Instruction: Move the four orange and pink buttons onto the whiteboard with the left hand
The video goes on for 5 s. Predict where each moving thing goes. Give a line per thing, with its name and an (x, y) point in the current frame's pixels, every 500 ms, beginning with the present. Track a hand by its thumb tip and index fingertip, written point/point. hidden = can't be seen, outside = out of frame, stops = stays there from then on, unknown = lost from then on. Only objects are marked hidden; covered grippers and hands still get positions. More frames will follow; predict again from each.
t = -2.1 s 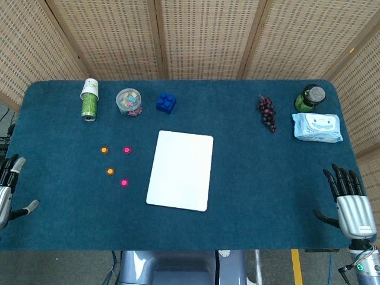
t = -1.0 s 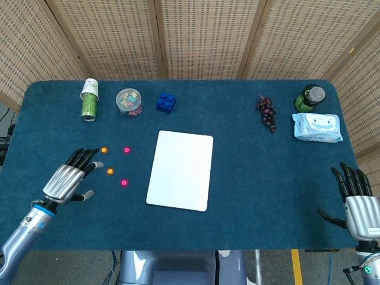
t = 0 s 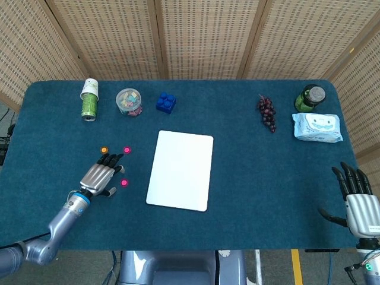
pink button: (124, 183) (124, 183) (128, 182) (134, 180) (157, 188) stops
orange button: hidden hidden hidden hidden (110, 172) (110, 172) (110, 172) (110, 172) (110, 172) (112, 171) (122, 169)
left hand: (115, 189)/(123, 172) (119, 189)/(126, 175) (124, 187)/(129, 176) (131, 184)/(135, 175) (154, 192)/(159, 182) (148, 192)/(162, 163) (118, 176)/(126, 157) (107, 177)/(113, 162) (107, 177)/(112, 164) (110, 176)/(114, 165) (120, 173)/(123, 163)

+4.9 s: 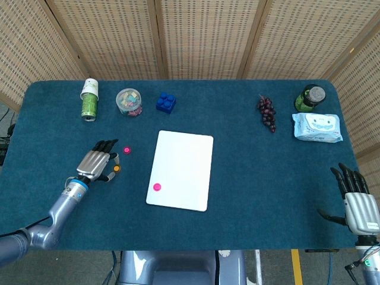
orange button: (116, 169) (145, 169) (154, 171) (159, 169) stops
pink button: (126, 150) hidden (126, 150) (126, 150) hidden (126, 150) (126, 150) (126, 150) (126, 150) (134, 153) (155, 164)
left hand: (114, 173)/(118, 163) (142, 173)/(147, 164) (151, 175)/(155, 166) (154, 176)/(160, 163) (148, 169)/(156, 148) (128, 156)/(134, 135) (128, 155)/(132, 138) (126, 155)/(130, 141) (125, 155)/(128, 144) (133, 158)/(136, 148) (153, 170)/(158, 159)
right hand: (318, 210)/(331, 169) (320, 210)/(334, 168) (321, 208)/(336, 167) stops

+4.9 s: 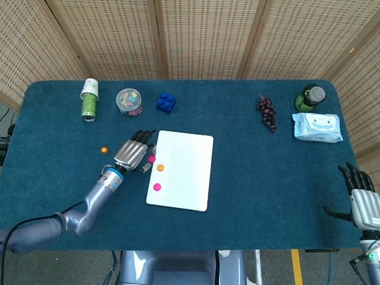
pink button: (151, 159) (170, 185) (172, 189) stops
left hand: (150, 164)/(154, 154) (167, 190)/(173, 181) (169, 194)/(175, 185) (170, 194)/(176, 186) (169, 195)/(175, 186) (168, 189)/(183, 164) (124, 162)/(132, 132) (106, 157)/(109, 138) (103, 154)/(107, 139) (103, 154)/(106, 140) (104, 155)/(106, 144)

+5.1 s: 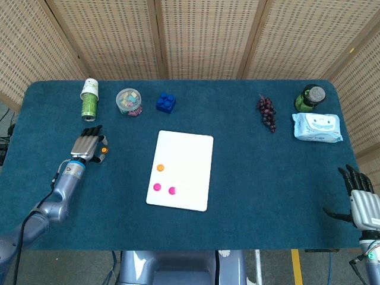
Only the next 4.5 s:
orange button: (104, 150) (103, 149) (131, 152) (169, 172) stops
left hand: (104, 156)/(106, 144) (103, 154)/(104, 145) (130, 158)/(134, 148) (168, 177)/(173, 167) (173, 175)/(176, 166) (169, 174)/(172, 165) (169, 174)/(173, 165) (170, 175)/(174, 164) (169, 175)/(178, 150) (161, 170)/(172, 132)

